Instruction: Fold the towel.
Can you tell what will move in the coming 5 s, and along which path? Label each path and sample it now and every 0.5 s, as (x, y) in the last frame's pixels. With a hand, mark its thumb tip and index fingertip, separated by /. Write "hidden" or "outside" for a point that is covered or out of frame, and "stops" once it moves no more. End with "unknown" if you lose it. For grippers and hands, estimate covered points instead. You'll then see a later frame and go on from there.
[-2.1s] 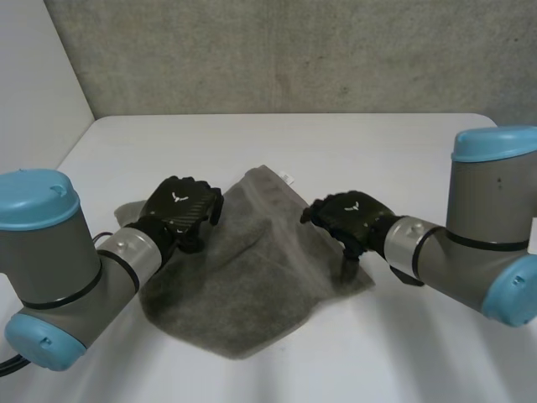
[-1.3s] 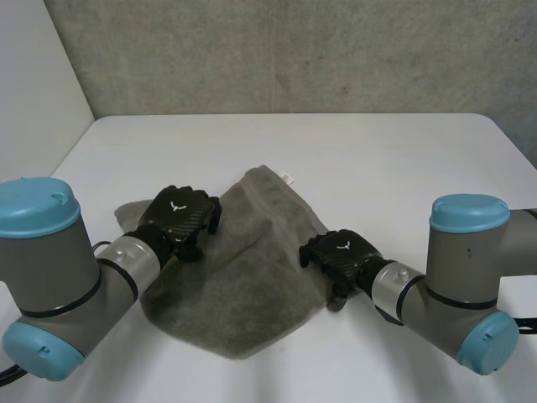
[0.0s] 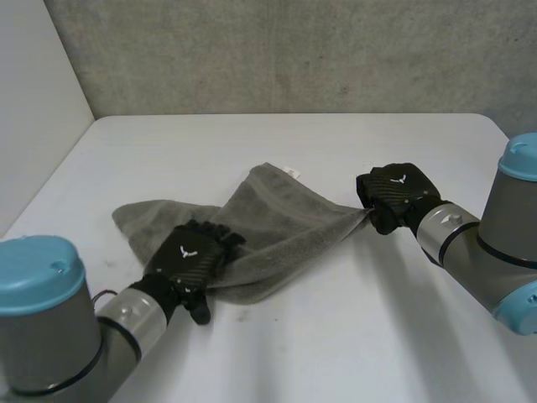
gray towel: (239, 233) (256, 202) (266, 196) (263, 180) (260, 168) (262, 220) (266, 224) (270, 228) (273, 230) (273, 218) (296, 197)
left robot hand: (203, 320)/(243, 241) (194, 209)/(218, 170) (199, 158)/(220, 125) (200, 145)/(215, 119) (190, 143)/(206, 118) (192, 175)/(204, 154) (192, 200)/(201, 180) (193, 226)/(198, 205) (182, 244)/(184, 223) (162, 210)/(166, 192) (155, 147)/(165, 135)
right robot hand: (378, 227)/(368, 208) (407, 164)/(391, 142) (396, 121)/(377, 98) (377, 121)/(356, 98) (380, 148)/(359, 124) (371, 186)/(351, 164) (370, 195)/(351, 172) (369, 203)/(351, 180) (369, 208)/(351, 185) (372, 180)/(355, 158) (376, 121)/(362, 100)

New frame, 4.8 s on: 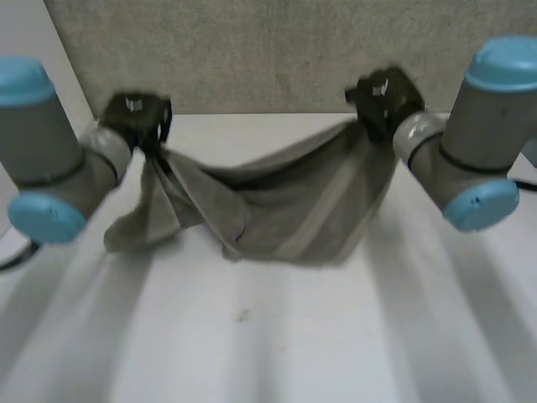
gray towel: (270, 201) (336, 191) (327, 200) (344, 164) (344, 168) (318, 192) (300, 239) (273, 129) (258, 85) (263, 141) (268, 196)
left robot hand: (155, 150)/(164, 140) (155, 141)/(167, 128) (214, 224)/(234, 157) (261, 244)/(268, 181) (278, 240)/(276, 195) (177, 183)/(185, 150) (122, 204)/(141, 180) (122, 102)/(136, 77) (125, 77)/(135, 52) (132, 168)/(142, 143) (139, 259)/(149, 234)
right robot hand: (375, 139)/(360, 118) (378, 96)/(364, 73) (383, 141)/(366, 118) (421, 59)/(401, 21) (387, 58)/(369, 13) (416, 99)/(396, 62) (422, 190)/(398, 168) (407, 76)/(389, 63) (402, 44)/(389, 33) (414, 132)/(402, 116) (426, 220)/(415, 199)

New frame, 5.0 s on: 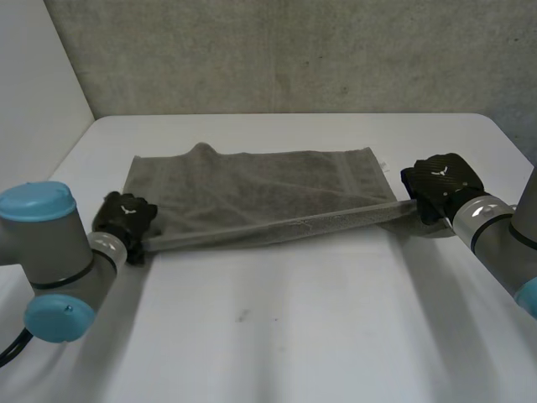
gray towel: (268, 196) (268, 196) (277, 235) (268, 242) (268, 233) (268, 233) (268, 233) (368, 243) (312, 245) (298, 248) (285, 248)
left robot hand: (139, 259)/(149, 234) (113, 242)/(123, 219) (55, 263)/(88, 231) (111, 239)/(130, 218) (134, 210)/(151, 182) (118, 215)/(138, 149) (122, 248)/(141, 176) (122, 251)/(142, 179) (121, 250)/(140, 178) (123, 254)/(143, 181) (135, 239)/(154, 163)
right robot hand: (426, 220)/(415, 199) (426, 224)/(413, 202) (511, 236)/(482, 212) (432, 206)/(410, 186) (405, 185)/(386, 158) (425, 179)/(403, 118) (434, 258)/(411, 216) (535, 249)/(531, 215) (337, 191)/(315, 155) (245, 251)/(216, 211) (242, 260)/(212, 220)

